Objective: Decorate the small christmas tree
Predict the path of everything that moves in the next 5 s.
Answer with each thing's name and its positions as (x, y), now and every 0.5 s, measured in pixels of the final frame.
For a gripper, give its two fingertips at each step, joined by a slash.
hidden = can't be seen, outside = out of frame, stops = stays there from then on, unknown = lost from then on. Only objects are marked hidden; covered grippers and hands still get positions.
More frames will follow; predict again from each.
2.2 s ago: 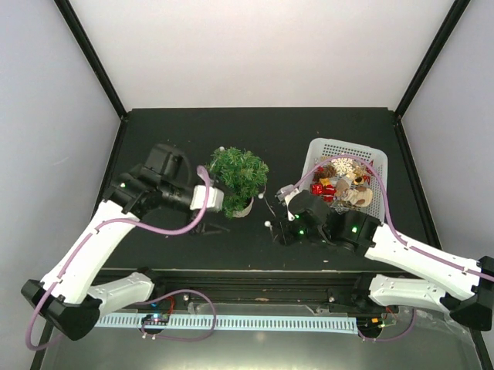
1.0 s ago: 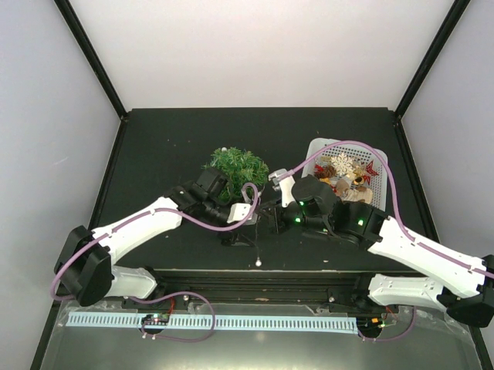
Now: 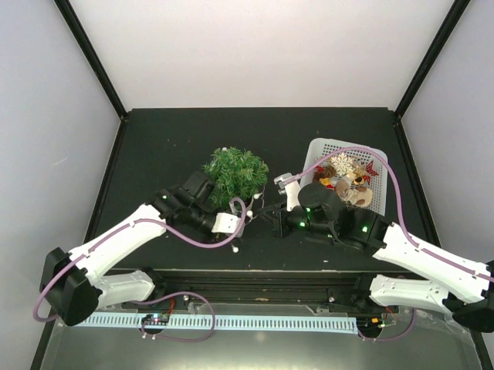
string of white ball lights: (249, 203) (238, 198) (223, 195) (215, 186) (211, 180) (212, 177) (216, 177) stops
left gripper: (237, 240)/(234, 242) (211, 215)/(209, 217) (193, 198)/(192, 200) (184, 178)/(182, 180) (180, 160)/(178, 162) (184, 151)/(182, 154) (203, 155)/(200, 159) (210, 154)/(207, 158) (213, 153)/(211, 157) (211, 153)/(209, 157) (209, 153)/(206, 157)
right gripper: (255, 210)/(257, 215) (247, 213)/(249, 217) (233, 208)/(236, 215) (229, 210)/(232, 217) (244, 206)/(247, 214) (258, 202)/(262, 210) (260, 198)/(266, 205) (262, 187)/(268, 194) (253, 181)/(258, 189) (232, 170)/(237, 181) (224, 175)/(229, 187)

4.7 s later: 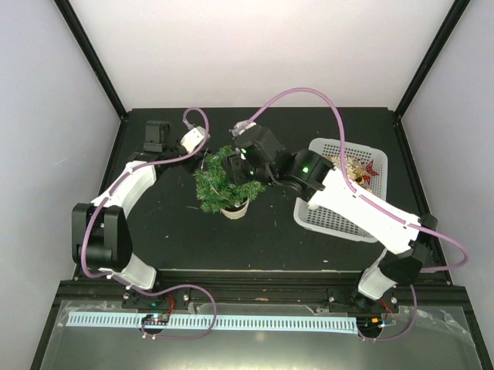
left gripper: (209, 153)/(207, 157) (208, 152)/(206, 156) (208, 152)/(206, 156) (206, 162)/(203, 166) (202, 173)/(200, 177) (200, 174)/(198, 177) (199, 169)/(196, 172) (198, 165)/(195, 168) stops
right gripper: (222, 163)/(226, 176) (227, 184)/(231, 197) (230, 193)/(235, 207) (238, 184)/(242, 199) (248, 173)/(253, 189) (255, 165)/(261, 184) (263, 165)/(268, 186) (241, 197)/(249, 214) (222, 211)/(231, 229) (218, 207)/(228, 225) (236, 195)/(243, 210)

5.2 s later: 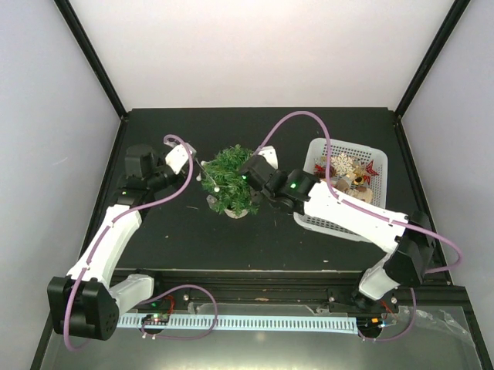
right gripper: (246, 189)/(253, 203) (245, 195)/(252, 210) (243, 206)/(252, 223) (250, 197)/(258, 214) (252, 181)/(260, 198) (247, 183)/(255, 201) (241, 191)/(249, 209) (235, 199)/(242, 217) (223, 207)/(230, 224) (224, 211)/(231, 223) (237, 209)/(247, 219)

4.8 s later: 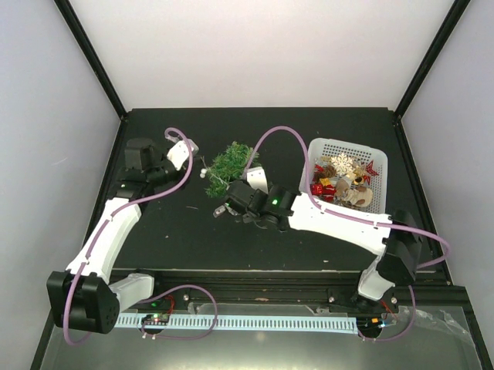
string of white ball lights: (221, 187) (229, 188) (235, 189) stops
left gripper: (201, 157)/(198, 160) (209, 163)/(205, 172) (215, 167)/(209, 181) (215, 166)/(207, 182) (213, 168)/(206, 183) (210, 178)/(204, 189) (208, 187)/(202, 195) stops
right gripper: (234, 213)/(243, 222) (244, 201)/(253, 212) (251, 192)/(260, 205) (254, 188)/(261, 203) (273, 178)/(279, 197) (310, 170)/(317, 183) (342, 163)/(350, 171) (346, 163)/(354, 172) (351, 163)/(359, 173) stops

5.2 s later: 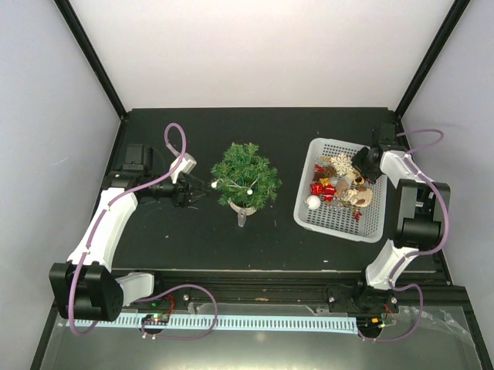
silver star tree topper: (350, 177) (351, 173) (353, 170) (353, 170) (351, 174) (354, 172) (356, 168) (345, 153) (325, 146) (289, 156) (260, 169)
left gripper: (211, 189)/(205, 197) (211, 189)/(205, 197) (211, 189)/(205, 197) (211, 189)/(205, 197) (211, 189)/(205, 197) (211, 189)/(205, 197) (211, 189)/(205, 197) (209, 177)/(203, 184) (214, 170)/(209, 177) (231, 172)/(229, 183) (238, 174)/(234, 184)
right gripper: (350, 167)/(357, 176) (350, 164)/(356, 172) (350, 161)/(356, 167) (350, 162)/(355, 168) (349, 170)/(354, 175) (353, 167)/(357, 171) (357, 163)/(359, 167) (347, 147)/(350, 155) (330, 140)/(332, 150) (299, 150)/(301, 156) (270, 161)/(271, 166)

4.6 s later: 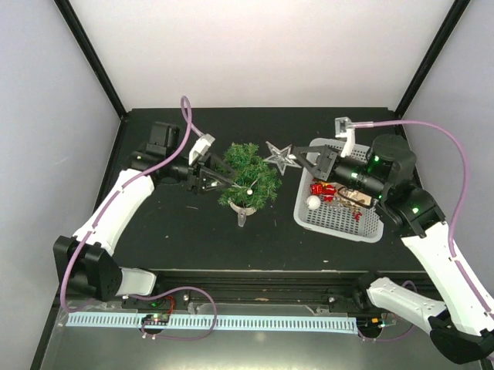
silver star tree topper: (280, 158) (253, 173) (248, 176) (246, 179) (258, 181) (255, 202) (252, 224) (249, 246) (246, 257) stops
left gripper: (235, 172)/(234, 184) (238, 174)/(235, 184) (238, 177)/(235, 183) (239, 180)/(238, 183) (248, 182)/(246, 185) (246, 201)/(244, 204) (244, 220)/(241, 223) (242, 239)/(239, 242) (241, 247)/(237, 249) stops
right gripper: (291, 152)/(293, 157) (263, 164)/(264, 169) (257, 166)/(258, 172) (256, 167)/(258, 173) (277, 164)/(280, 172) (279, 186)/(278, 195) (281, 208)/(276, 218) (279, 228)/(273, 238) (260, 240)/(259, 250) (248, 250)/(250, 259) (246, 253)/(248, 259)

